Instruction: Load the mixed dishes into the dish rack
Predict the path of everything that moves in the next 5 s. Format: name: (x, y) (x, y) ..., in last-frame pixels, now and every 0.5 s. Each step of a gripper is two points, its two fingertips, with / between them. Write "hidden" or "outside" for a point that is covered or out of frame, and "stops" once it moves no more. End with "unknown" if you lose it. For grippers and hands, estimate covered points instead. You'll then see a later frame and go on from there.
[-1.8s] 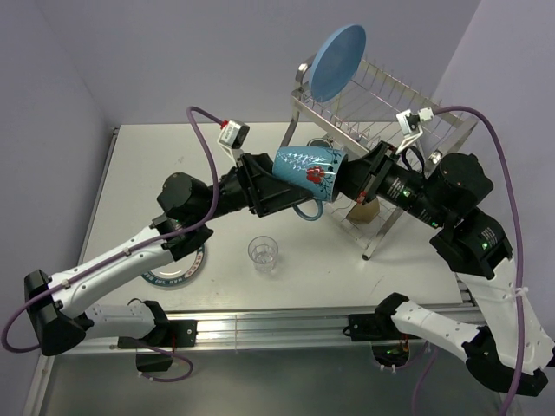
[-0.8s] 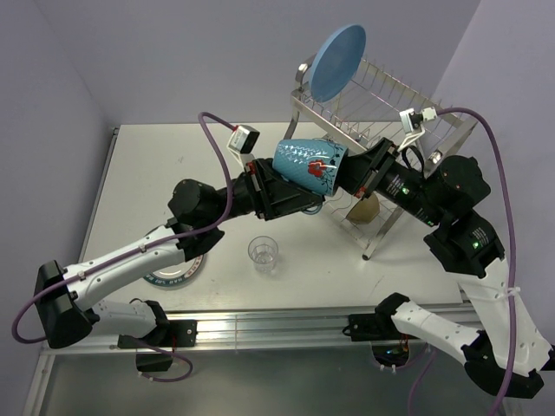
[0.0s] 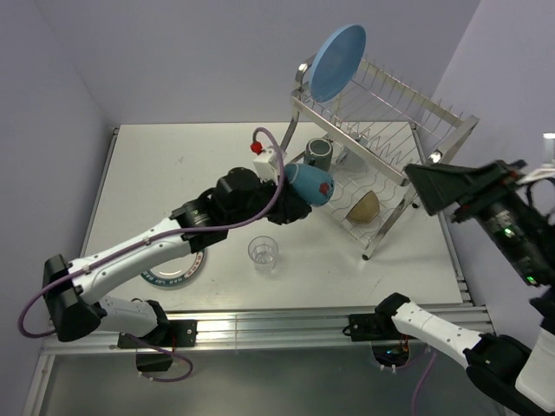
blue floral mug: (310, 185) (321, 192) (330, 191) (336, 181) (338, 175) (328, 173) (329, 176) stops
robot's left gripper: (307, 206)/(310, 207) (311, 223)/(314, 224) (317, 205)/(320, 206) (328, 197)/(331, 198) (331, 191)/(334, 192) (319, 187)/(322, 188) (320, 191)/(323, 192) (319, 188)/(333, 193) (314, 192)/(330, 198) (308, 186)/(325, 192) (292, 199)/(308, 205)
robot's right gripper: (403, 158)/(428, 159) (428, 171)/(454, 174) (432, 172)/(457, 176) (433, 174)/(459, 178) (431, 175)/(457, 180) (427, 176)/(452, 183) (423, 178)/(449, 185) (421, 180)/(447, 186) (421, 180)/(447, 186) (417, 179)/(444, 185) (409, 176)/(438, 182)

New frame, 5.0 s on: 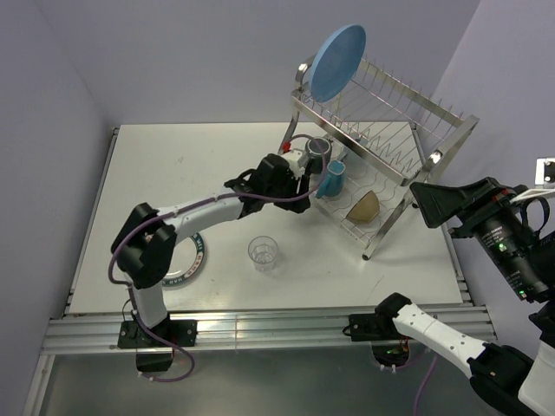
white plate with green lettered rim: (170, 255) (170, 255) (170, 255) (170, 255) (170, 255) (170, 255) (163, 258) (185, 238) (245, 202) (279, 208) (282, 220)
robot's left gripper: (293, 198)/(309, 204) (224, 187)/(244, 187) (168, 214)/(185, 206) (151, 219)/(162, 210) (156, 219)/(165, 211) (156, 219)/(163, 211) (158, 218)/(164, 210) (159, 214)/(166, 206) (194, 201)/(206, 195) (230, 199)/(247, 196) (249, 200)/(261, 204)
robot's right gripper: (411, 177)/(439, 182) (356, 176)/(387, 174) (238, 215)/(263, 205) (206, 238)/(228, 233) (195, 240)/(211, 237) (197, 244)/(208, 243) (192, 252)/(194, 252) (207, 235)/(207, 235) (285, 184)/(285, 184) (318, 206)/(318, 206) (320, 218)/(321, 218)

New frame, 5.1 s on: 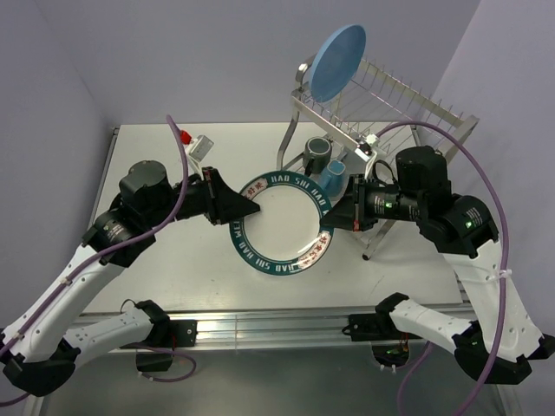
white plate with green lettered rim: (281, 223) (296, 184) (329, 128) (372, 82) (367, 71) (375, 84) (372, 86) (370, 84) stops
robot's left gripper: (258, 205)/(260, 206) (268, 181)/(269, 181) (293, 84)/(294, 85) (346, 70)/(347, 71) (346, 65)/(347, 65) (354, 78)/(354, 79) (354, 84)/(355, 85) (345, 83)/(375, 97) (337, 71)/(376, 88) (277, 67)/(324, 80) (198, 136)/(232, 136)
robot's right gripper: (320, 218)/(320, 218) (326, 194)/(349, 190) (360, 243)/(360, 243) (354, 254)/(354, 254) (354, 257)/(354, 257) (353, 257)/(353, 257) (353, 257)/(353, 257) (353, 257)/(353, 257) (350, 253)/(350, 253) (331, 242)/(334, 242) (291, 241)/(305, 240)

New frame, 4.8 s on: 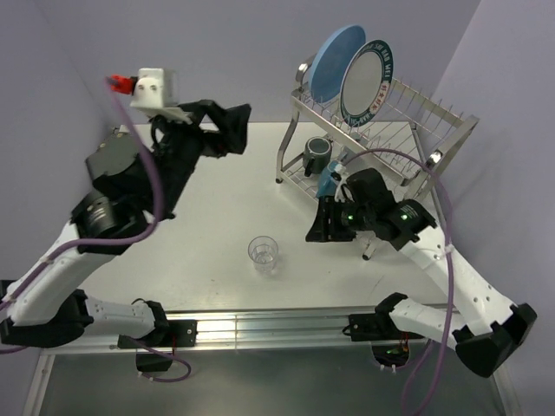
clear drinking glass: (264, 253) (264, 253) (263, 253) (261, 254) (256, 243) (269, 230) (287, 224) (292, 222) (298, 221) (302, 215) (304, 202)
robot's left gripper: (208, 102)/(248, 104) (201, 190)/(229, 188) (197, 211)/(220, 205) (200, 216)/(222, 209) (207, 217)/(231, 210) (238, 202)/(262, 203) (269, 191)/(288, 203) (278, 207)/(284, 227) (278, 209)/(282, 229) (280, 208)/(283, 228) (287, 201)/(289, 220)
robot's right gripper: (305, 238)/(318, 238) (275, 247)/(293, 245) (269, 246)/(285, 244) (271, 250)/(275, 250) (273, 245)/(273, 245) (287, 217)/(287, 217) (308, 228)/(308, 228) (313, 232)/(313, 232) (314, 225)/(314, 225) (313, 214)/(313, 214) (313, 206)/(313, 206)

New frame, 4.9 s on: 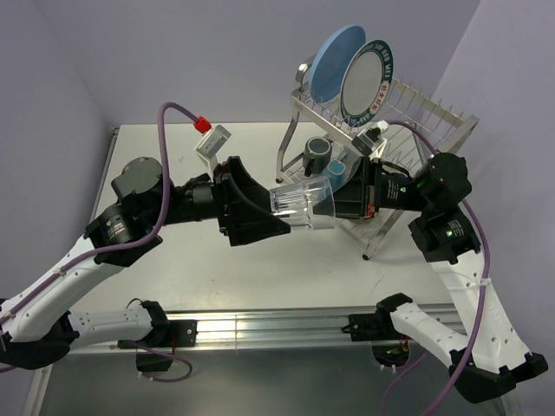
clear drinking glass: (303, 205) (308, 196) (316, 184) (322, 174) (326, 170) (327, 170) (328, 170) (332, 171) (314, 133) (373, 116) (392, 105)
robot's left gripper: (287, 205)/(289, 225) (285, 193)/(288, 209) (280, 172)/(281, 188) (299, 161)/(304, 179) (302, 153)/(308, 171) (313, 147)/(321, 165) (314, 149)/(320, 163) (319, 148)/(327, 162) (300, 109)/(314, 122) (365, 92)/(383, 105) (381, 87)/(399, 100)
robot's right gripper: (313, 206)/(313, 206) (314, 204)/(314, 204) (321, 185)/(321, 185) (325, 179)/(325, 179) (326, 176)/(326, 176) (324, 174)/(324, 174) (324, 175)/(324, 175) (330, 176)/(317, 180) (340, 202)/(338, 202) (329, 255)/(329, 255) (327, 276)/(327, 276)

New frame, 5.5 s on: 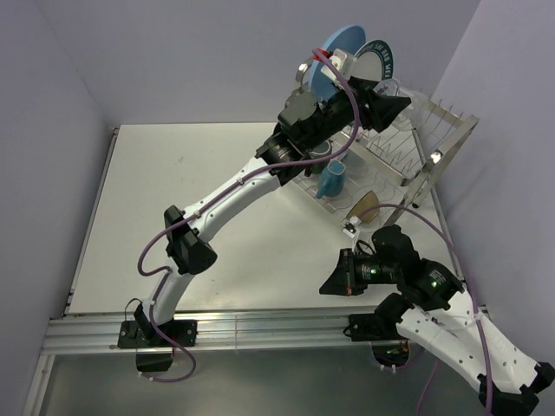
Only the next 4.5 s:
clear drinking glass: (400, 103) (394, 111) (389, 118) (388, 122) (388, 122) (388, 122) (393, 119) (398, 116) stops
robot's left gripper: (388, 86)/(408, 98) (385, 91)/(405, 104) (379, 100)/(400, 114) (378, 103)/(398, 116) (376, 102)/(397, 116) (375, 102)/(396, 116) (370, 100)/(397, 118) (372, 101)/(399, 120) (390, 113)/(415, 137) (364, 94)/(392, 122)
robot's right gripper: (319, 289)/(319, 289) (312, 291)/(312, 291) (312, 289)/(312, 289) (312, 288)/(312, 288) (311, 286)/(311, 286) (310, 285)/(310, 285) (309, 284)/(309, 284) (309, 284)/(309, 284) (307, 281)/(315, 280) (305, 276)/(328, 273)

